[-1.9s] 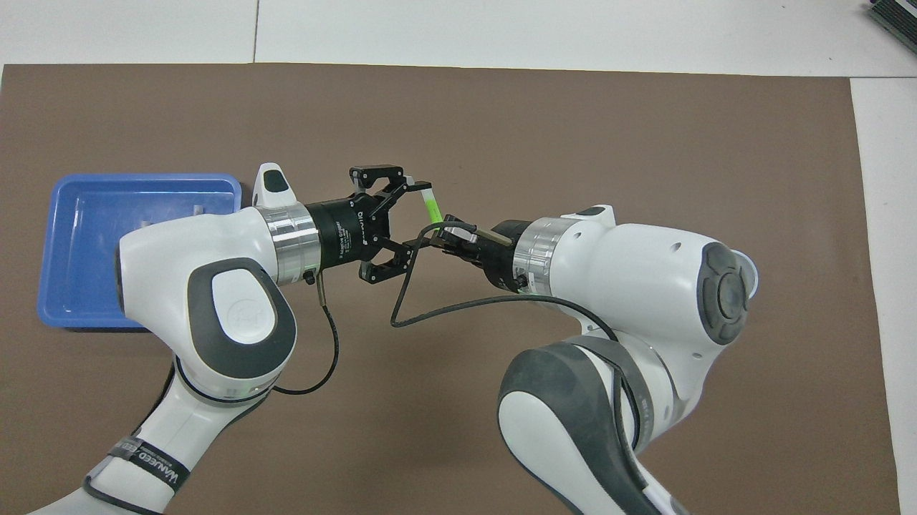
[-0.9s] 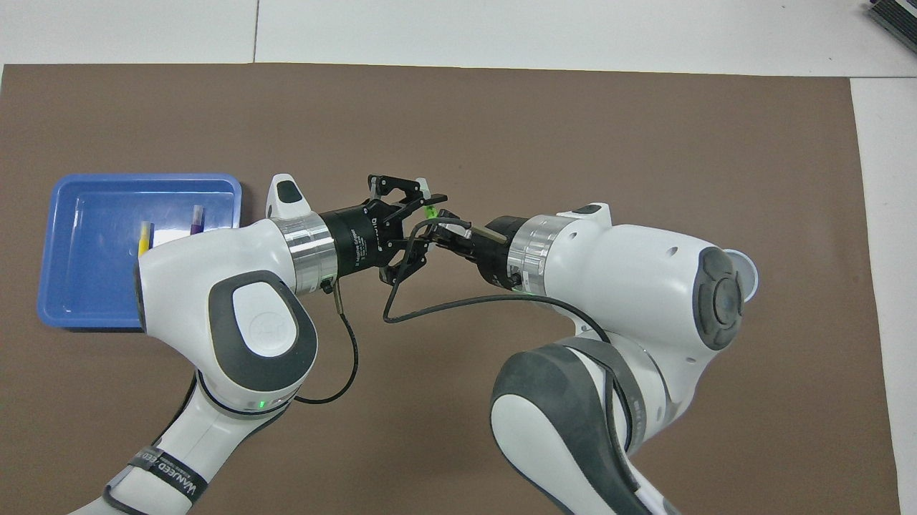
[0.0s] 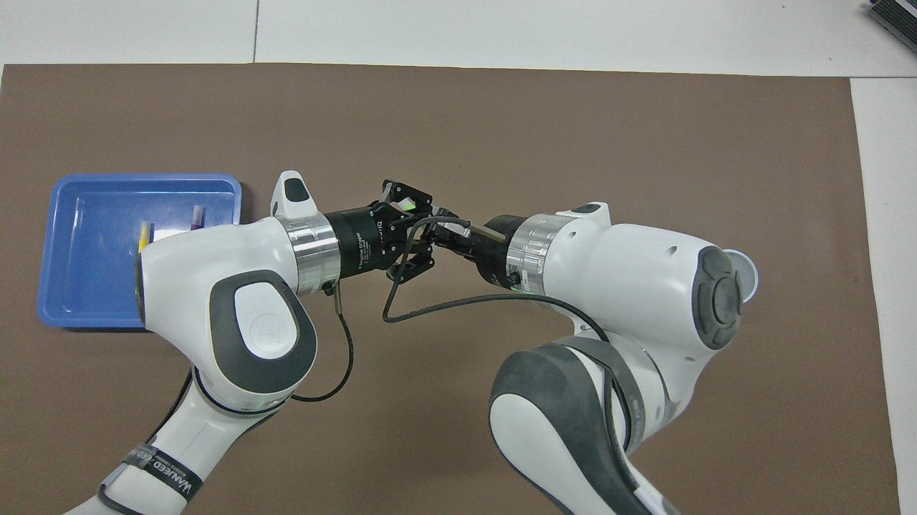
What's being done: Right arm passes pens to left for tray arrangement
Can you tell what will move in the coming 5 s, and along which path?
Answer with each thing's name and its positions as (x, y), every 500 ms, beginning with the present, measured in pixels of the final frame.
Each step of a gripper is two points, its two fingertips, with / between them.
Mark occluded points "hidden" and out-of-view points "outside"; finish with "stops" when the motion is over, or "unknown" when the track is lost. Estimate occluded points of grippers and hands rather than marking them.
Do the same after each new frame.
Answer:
green pen: (420, 215) (420, 215) (420, 215) (421, 219) (421, 217) (420, 217) (418, 216) (415, 221) (407, 227) (339, 230) (248, 241)
robot's left gripper: (449, 215)/(449, 219) (450, 215)/(450, 220) (450, 209)/(450, 228) (445, 194)/(445, 246) (434, 193)/(435, 238) (439, 207)/(439, 227) (428, 202)/(428, 229) (428, 211)/(427, 223) (420, 217)/(418, 228) (349, 220)/(345, 231) (253, 247)/(245, 253)
robot's right gripper: (438, 238)/(428, 232) (438, 238)/(428, 232) (438, 238)/(429, 232) (438, 238)/(429, 232) (439, 236)/(429, 231) (439, 236)/(429, 230) (439, 235)/(429, 230) (438, 234)/(429, 229) (438, 238)/(425, 230) (496, 270)/(442, 247) (582, 313)/(518, 302)

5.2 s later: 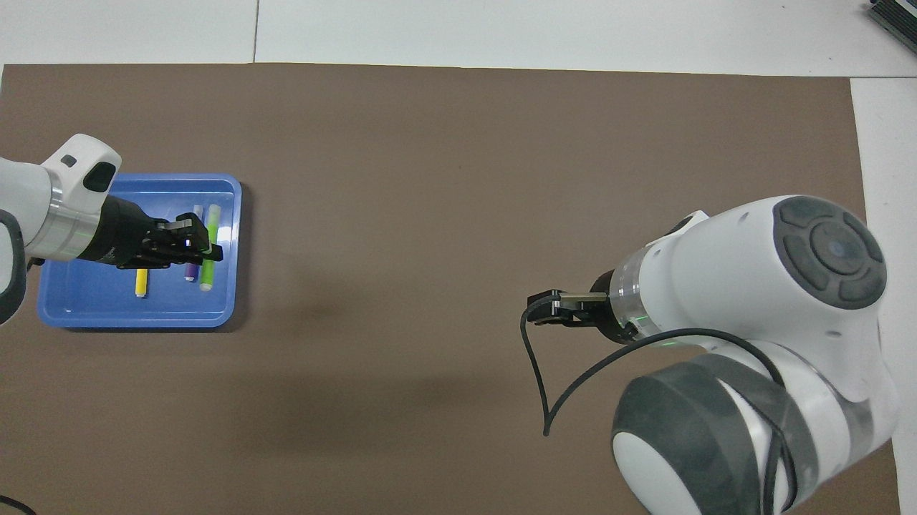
green pen: (211, 248) (107, 260) (67, 260) (65, 257) (76, 251) (85, 250) (95, 249) stops
robot's left gripper: (218, 253)/(210, 257) (114, 267)/(104, 267) (71, 269)/(60, 268) (68, 264)/(58, 264) (78, 257)/(69, 257) (90, 256)/(80, 256) (98, 255)/(89, 255) (106, 256)/(90, 255) (115, 251)/(66, 249) (94, 233)/(42, 230) (65, 210)/(8, 206)
robot's right gripper: (607, 322)/(541, 317) (685, 299)/(622, 303) (738, 268)/(668, 278) (761, 246)/(689, 258) (756, 235)/(684, 248) (765, 237)/(692, 248) (805, 256)/(728, 262) (879, 255)/(802, 248) stops

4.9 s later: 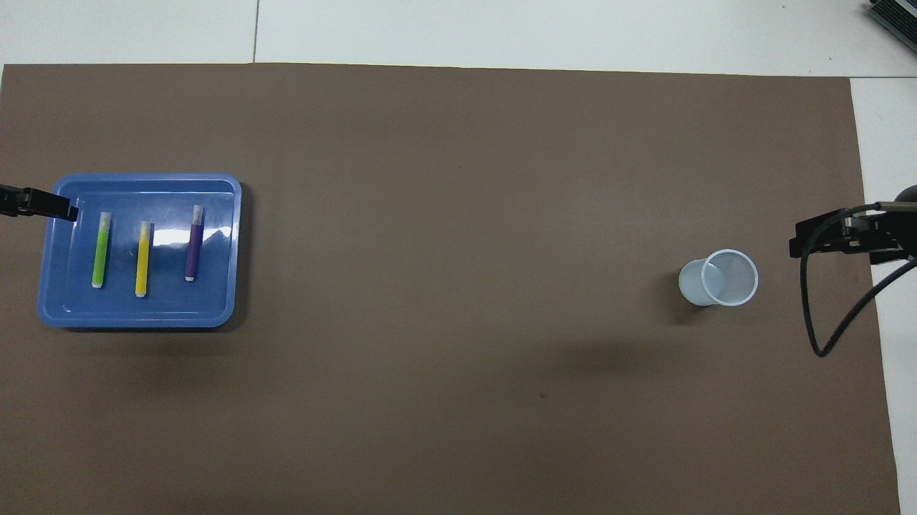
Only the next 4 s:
robot's left gripper: (69, 214)/(13, 210) (89, 190)/(28, 189) (89, 182)/(20, 183) (111, 177)/(34, 175) (117, 188)/(37, 184) (95, 200)/(11, 197) (70, 200)/outside (79, 204)/outside (80, 206)/outside

